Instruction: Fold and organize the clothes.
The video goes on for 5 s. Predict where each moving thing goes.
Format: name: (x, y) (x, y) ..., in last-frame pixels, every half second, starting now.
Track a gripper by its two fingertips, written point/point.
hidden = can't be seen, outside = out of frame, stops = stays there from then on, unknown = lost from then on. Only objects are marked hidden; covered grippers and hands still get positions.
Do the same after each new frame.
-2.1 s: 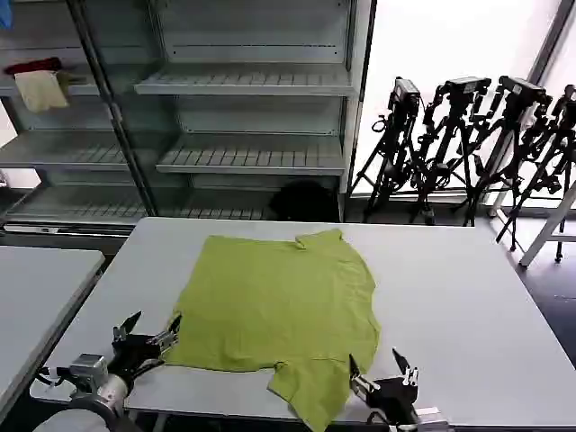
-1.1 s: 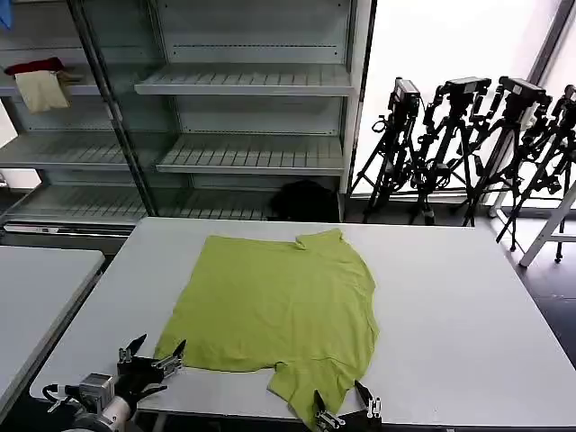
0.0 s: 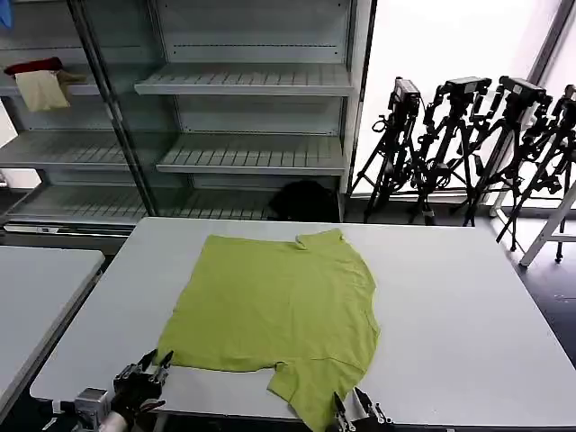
green T-shirt: (281, 312) (281, 312) (281, 312) (281, 312) (282, 311) (283, 307) (283, 293) stops
robot's left gripper: (160, 349)/(167, 350) (165, 351)/(166, 351) (165, 341)/(165, 341) (168, 340)/(168, 340) (169, 339)/(169, 339) (165, 326)/(165, 326) (169, 305)/(169, 305) (179, 288)/(179, 288) (182, 285)/(182, 285) stops
robot's right gripper: (346, 390)/(346, 390) (348, 380)/(348, 380) (336, 367)/(372, 361) (344, 382)/(344, 382) (341, 385)/(341, 385) (353, 347)/(353, 347) (358, 310)/(358, 310) (339, 295)/(372, 290) (347, 313)/(358, 311) (351, 319)/(351, 319) (335, 316)/(366, 311)

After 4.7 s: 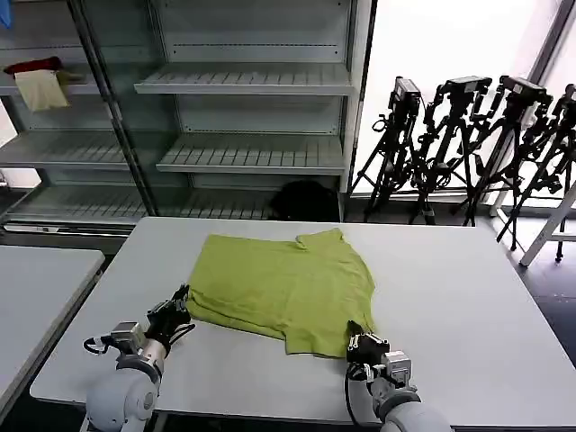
robot's left gripper: (186, 285)/(186, 285) (185, 286)/(185, 286) (186, 286)/(186, 286) (187, 287)/(187, 287) (187, 282)/(187, 282) (189, 279)/(189, 279) (188, 276)/(189, 276) (175, 273)/(204, 270) (166, 282)/(196, 279) (165, 296)/(196, 293) (166, 300)/(197, 298)
robot's right gripper: (352, 314)/(352, 314) (334, 320)/(365, 313) (347, 321)/(347, 321) (349, 314)/(349, 314) (359, 296)/(359, 296) (370, 283)/(370, 283) (370, 284)/(370, 284) (360, 286)/(391, 284) (361, 300)/(392, 297) (361, 322)/(394, 316) (360, 327)/(389, 322)

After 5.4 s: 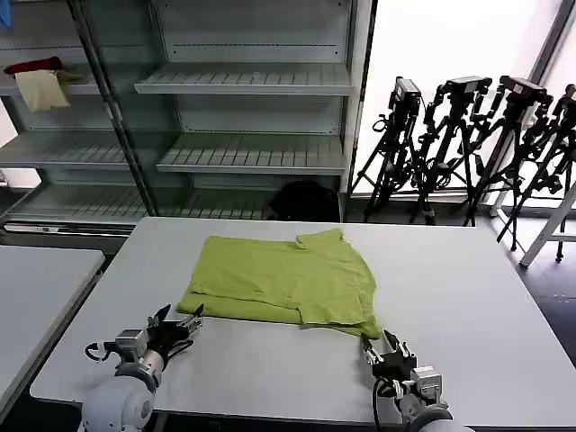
green T-shirt: (284, 282) (285, 282) (285, 285) (280, 295) (272, 313) (269, 321) (267, 327) stops
robot's left gripper: (176, 303)/(197, 302) (190, 302)/(190, 302) (191, 303)/(191, 303) (175, 313)/(175, 313) (161, 339)/(161, 339) (133, 352)/(169, 351) (119, 348)/(156, 346) (99, 334)/(138, 330) (111, 289)/(150, 287) (145, 258)/(176, 260) (160, 270)/(188, 273)
robot's right gripper: (366, 331)/(381, 328) (374, 328)/(374, 328) (375, 327)/(375, 327) (379, 333)/(379, 333) (374, 362)/(374, 362) (358, 386)/(392, 375) (374, 374)/(410, 364) (375, 352)/(412, 345) (363, 301)/(397, 298) (342, 261)/(372, 260) (317, 256)/(343, 254)

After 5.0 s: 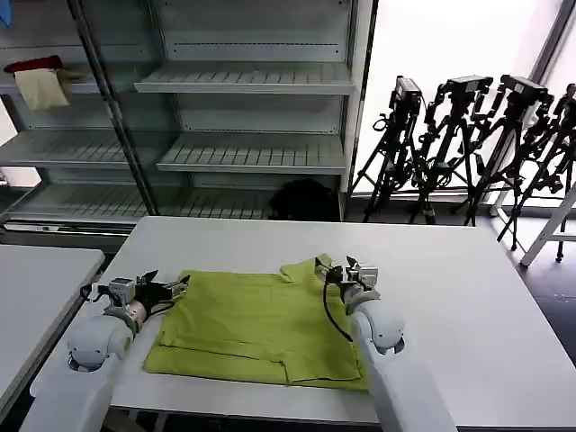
robot's left gripper: (160, 270)/(188, 273) (165, 270)/(192, 273) (181, 273)/(181, 273) (184, 273)/(184, 273) (178, 261)/(178, 261) (162, 260)/(190, 263) (188, 267)/(195, 268) (193, 270)/(193, 270) (190, 268)/(190, 268) (184, 259)/(184, 259) (178, 280)/(178, 280)
robot's right gripper: (317, 256)/(343, 254) (316, 258)/(342, 255) (325, 260)/(325, 260) (323, 258)/(323, 258) (324, 250)/(324, 250) (331, 260)/(331, 260) (333, 264)/(333, 264) (332, 260)/(332, 260) (332, 261)/(332, 261) (335, 275)/(335, 275) (337, 303)/(337, 303)

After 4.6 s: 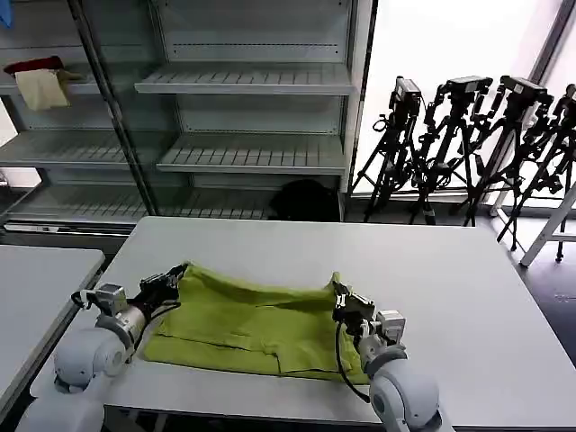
green T-shirt: (260, 328) (259, 335) (258, 339) (260, 342) (261, 342) (261, 342) (263, 342) (264, 341) (231, 335) (181, 322) (176, 322)
robot's left gripper: (185, 263)/(185, 263) (175, 282)/(175, 282) (167, 293)/(167, 293) (155, 301)/(185, 307) (149, 298)/(180, 303) (150, 314)/(181, 313) (168, 321)/(168, 321) (176, 323)/(176, 323) (148, 303)/(148, 303) (90, 272)/(90, 272) (92, 269)/(92, 269)
robot's right gripper: (336, 281)/(336, 281) (336, 307)/(336, 307) (338, 316)/(338, 316) (330, 326)/(361, 319) (348, 310)/(381, 302) (371, 249)/(406, 248) (388, 232)/(423, 233) (401, 242)/(436, 244) (408, 251)/(443, 252) (411, 257)/(445, 259) (409, 261)/(443, 263)

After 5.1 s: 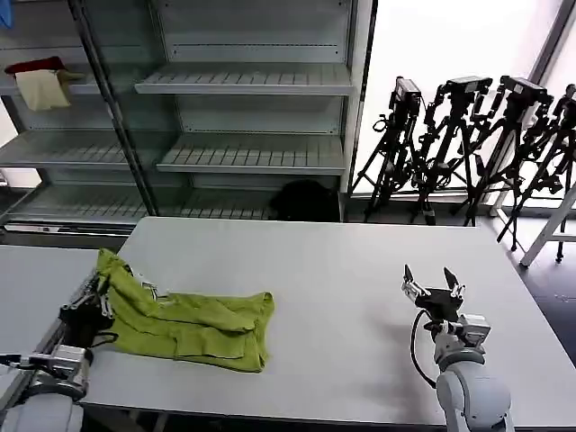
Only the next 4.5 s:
green T-shirt: (176, 322) (200, 326) (209, 328) (214, 329) (214, 329) (214, 329) (214, 329) (214, 329) (217, 330) (220, 330)
robot's left gripper: (102, 273)/(102, 273) (176, 288)/(176, 288) (224, 298)/(224, 298) (231, 304)/(263, 312) (247, 308)/(279, 316) (182, 286)/(215, 289) (154, 302)/(185, 302) (157, 309)/(187, 307) (180, 313)/(181, 313) (185, 312)/(185, 312)
robot's right gripper: (409, 262)/(442, 264) (411, 266)/(444, 268) (412, 265)/(445, 267) (406, 264)/(439, 265) (394, 263)/(426, 262) (384, 262)/(416, 260) stops

